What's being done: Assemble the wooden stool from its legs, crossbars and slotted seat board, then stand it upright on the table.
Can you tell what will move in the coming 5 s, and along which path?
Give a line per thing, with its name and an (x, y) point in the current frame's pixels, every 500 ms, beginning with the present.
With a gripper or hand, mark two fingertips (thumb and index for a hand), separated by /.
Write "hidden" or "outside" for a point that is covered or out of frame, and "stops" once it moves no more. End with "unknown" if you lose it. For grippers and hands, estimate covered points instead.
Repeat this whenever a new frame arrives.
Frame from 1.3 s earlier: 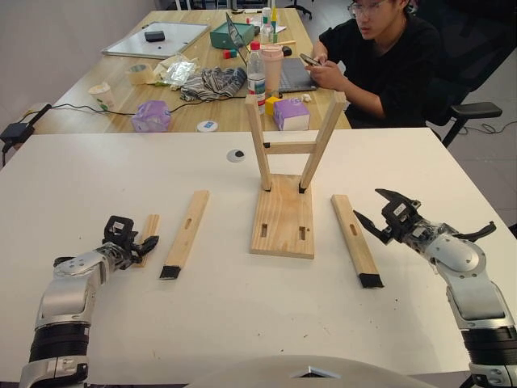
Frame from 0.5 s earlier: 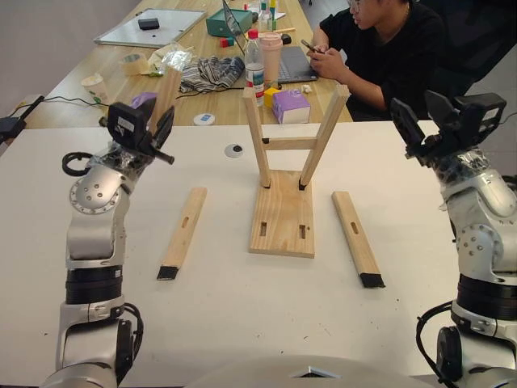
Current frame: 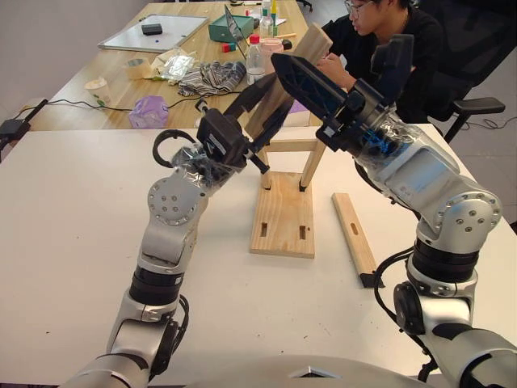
short wooden crossbar: (288, 82) (320, 115) (352, 148) (377, 180) (369, 208) (377, 205) (384, 212) (382, 206) (376, 205) (371, 206) (369, 209)
left gripper: (276, 73)/(294, 98) (258, 81)/(282, 104) (241, 88)/(269, 111) (226, 95)/(260, 117) (228, 96)/(261, 120) (214, 100)/(247, 121) (225, 89)/(256, 113) (221, 88)/(255, 110) (217, 90)/(251, 111) (213, 93)/(247, 113) (214, 95)/(248, 114)
right gripper: (271, 56)/(287, 55) (307, 92)/(321, 91) (344, 129)/(355, 128) (371, 164)/(381, 163) (363, 192)/(373, 192) (373, 189)/(384, 191) (384, 197)/(394, 199) (381, 190)/(393, 193) (375, 188)/(386, 189) (367, 189)/(379, 191) (364, 194)/(376, 196)
hand on the right: (326, 57)/(313, 62) (324, 57)/(311, 63) (322, 58)/(308, 63) (321, 58)/(306, 63) (321, 58)/(307, 62) (322, 62)/(308, 65) stops

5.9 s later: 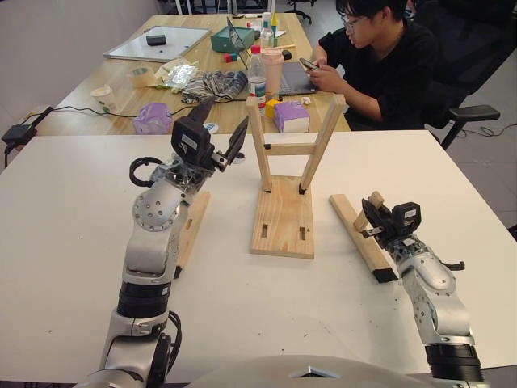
short wooden crossbar: (368, 213) (369, 214) (366, 216) (426, 111) (396, 1) (391, 34) (395, 47) (383, 43) (364, 30) (357, 33) (355, 35)
wooden leg with black tip: (362, 238) (358, 239) (358, 239) (406, 145) (372, 39) (316, 83) (306, 93) (295, 91) (280, 85) stops
smartphone: (311, 65) (311, 61) (312, 61) (311, 58) (312, 58) hidden (312, 56) stops
left gripper: (215, 96)/(249, 116) (206, 99)/(240, 116) (200, 106)/(236, 122) (189, 97)/(226, 105) (269, 117)/(288, 129) (279, 82)/(297, 81) (296, 97)/(325, 89) (293, 91)/(315, 82) (286, 79)/(295, 73) (284, 80)/(292, 73) (284, 82)/(293, 76)
right gripper: (362, 199)/(375, 200) (349, 233)/(368, 226) (357, 252)/(376, 243) (403, 161)/(422, 154) (385, 61)/(402, 48) (356, 120)/(365, 104) (343, 132)/(351, 116) (340, 131)/(344, 115) (353, 105)/(345, 98) (394, 23)/(378, 46) (390, 3)/(379, 35)

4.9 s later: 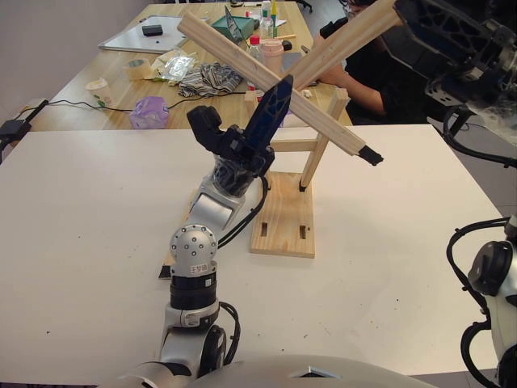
short wooden crossbar: (355, 34) (355, 39) (355, 53) (347, 72) (340, 88) (344, 85) (331, 87) (283, 129) (276, 191) (277, 207) (288, 238)
wooden leg with black tip: (278, 87) (283, 91) (288, 113) (285, 128) (282, 141) (282, 134) (266, 129) (225, 150) (235, 184) (232, 193) (233, 207)
smartphone: (311, 53) (311, 53) (311, 54) (312, 53) (311, 53) (312, 55) (314, 56) (320, 67) (319, 91) stops
left gripper: (284, 82)/(292, 75) (288, 84)/(296, 78) (292, 108)/(301, 103) (290, 124)/(299, 120) (287, 135)/(295, 131) (290, 128)/(299, 125) (275, 126)/(285, 123) (234, 150)/(246, 151) (240, 179)/(253, 194) (235, 190)/(251, 206) (230, 202)/(249, 219)
right gripper: (395, 3)/(380, 35) (368, 4)/(373, 35) (357, 19)/(364, 36) (346, 44)/(353, 54) (337, 69)/(345, 72) (317, 94)/(327, 93) (331, 108)/(338, 105) (380, 125)/(381, 118) (381, 132)/(384, 127) (377, 134)/(380, 129) (368, 137)/(371, 132)
hand on the left: outside (315, 51)/(309, 57) (316, 54)/(309, 60) (317, 53)/(309, 58) (316, 53)/(309, 58) (318, 54)/(310, 60) (320, 56)/(312, 61) (328, 63)/(322, 68) (334, 78)/(329, 86) outside outside
hand on the right: (322, 58)/(308, 63) (322, 58)/(308, 62) (323, 57)/(309, 61) (324, 56)/(309, 59) (324, 56)/(309, 59) (325, 57)/(309, 61) (326, 58)/(311, 63) (330, 64)/(321, 72) (333, 75)/(325, 91) outside outside

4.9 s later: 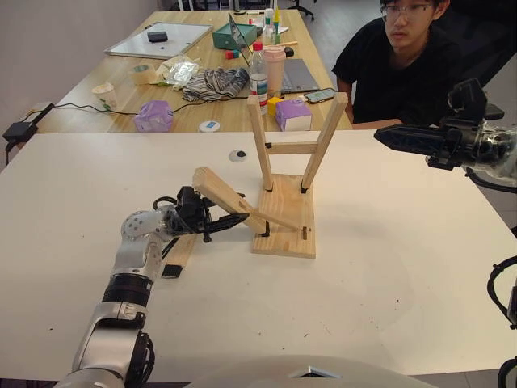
short wooden crossbar: (277, 221) (309, 313) (308, 313) (307, 312) (306, 312) (307, 312) (309, 313) (309, 313) (303, 300) (295, 283) (290, 233)
wooden leg with black tip: (230, 200) (238, 204) (241, 193) (249, 194) (253, 194) stops
slotted seat board with two legs attached: (290, 185) (298, 179) (294, 179) stops
smartphone: (321, 95) (322, 94) (317, 93) (314, 93) (312, 93) (314, 91) (317, 92) (317, 92) (316, 92) (316, 91) (311, 92)
left gripper: (230, 198)/(250, 215) (235, 200)/(254, 217) (242, 192)/(256, 209) (249, 193)/(261, 212) (247, 205)/(255, 225) (231, 219)/(237, 239) (217, 211)/(230, 232) (215, 208)/(230, 227) (212, 199)/(226, 216) (208, 187)/(222, 204) (234, 157)/(231, 178)
right gripper: (374, 136)/(377, 131) (367, 138)/(371, 133) (370, 146)/(375, 141) (369, 151)/(374, 146) (367, 153)/(372, 149) (366, 195)/(369, 180) (357, 272)/(353, 240) (335, 304)/(323, 268) (328, 301)/(319, 272) (325, 290)/(321, 271) (326, 266)/(322, 247)

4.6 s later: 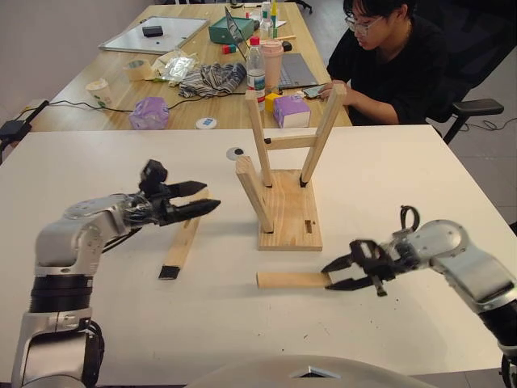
short wooden crossbar: (294, 280) (289, 222) (285, 164) (272, 135) (263, 124) (241, 148) (188, 182) (165, 201) stops
smartphone: (316, 91) (309, 93) (303, 94) (301, 95) (300, 95) (300, 90) (307, 65) (310, 56) stops
left gripper: (207, 185)/(221, 201) (241, 150)/(234, 173) (275, 116)/(247, 144) (296, 83)/(265, 104) (293, 64)/(279, 70) (268, 67)/(272, 67) (188, 139)/(196, 136) (153, 175)/(162, 171) (154, 176)/(164, 172) (149, 175)/(158, 172) (152, 173)/(161, 171)
right gripper: (325, 288)/(322, 271) (326, 261)/(322, 241) (328, 235)/(323, 211) (322, 220)/(318, 198) (333, 204)/(317, 189) (356, 164)/(310, 169) (409, 125)/(368, 135) (420, 114)/(384, 125) (404, 122)/(375, 130) (400, 125)/(373, 132) (399, 126)/(372, 132)
hand on the right: (326, 95)/(318, 92) outside outside outside outside (312, 92)/(301, 82) (318, 68)/(305, 70) (323, 60)/(308, 64) stops

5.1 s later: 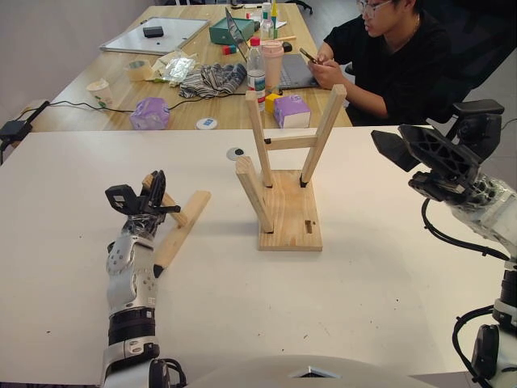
short wooden crossbar: (166, 200) (165, 203) (164, 206) (163, 209) (151, 210) (145, 209) (149, 207) (153, 208) (158, 208) (163, 207) (169, 205)
wooden leg with black tip: (181, 234) (179, 235) (177, 236) (175, 237) (167, 235) (162, 235) (163, 236) (165, 236) (166, 235) (170, 234) (175, 232)
smartphone: (310, 57) (308, 59) (307, 62) (305, 64) (307, 61) (311, 65) (313, 68) stops
left gripper: (153, 172)/(162, 171) (156, 176)/(165, 176) (159, 180)/(168, 181) (161, 183)/(170, 185) (155, 197)/(167, 198) (150, 197)/(173, 202) (152, 197)/(178, 204) (157, 207)/(181, 214) (162, 217)/(183, 225) (165, 216)/(186, 224) (168, 208)/(190, 217)
right gripper: (399, 126)/(372, 132) (396, 128)/(370, 133) (393, 129)/(367, 133) (390, 130)/(365, 134) (388, 131)/(364, 135) (386, 136)/(365, 138) (387, 144)/(368, 146) (389, 153)/(371, 154) (391, 161)/(374, 163) (393, 162)/(376, 164) (394, 158)/(377, 160)
hand on the left: (318, 58)/(310, 62) (317, 61)/(308, 65) (315, 63)/(307, 67) (313, 65)/(305, 70) (316, 64)/(307, 67) (299, 56)/(291, 51) (287, 53)/(279, 43) stops
hand on the right: (324, 62)/(309, 64) (322, 65)/(307, 66) (320, 67)/(305, 69) (318, 69)/(303, 71) (321, 66)/(305, 69) (324, 67)/(309, 73) (324, 69)/(311, 76) stops

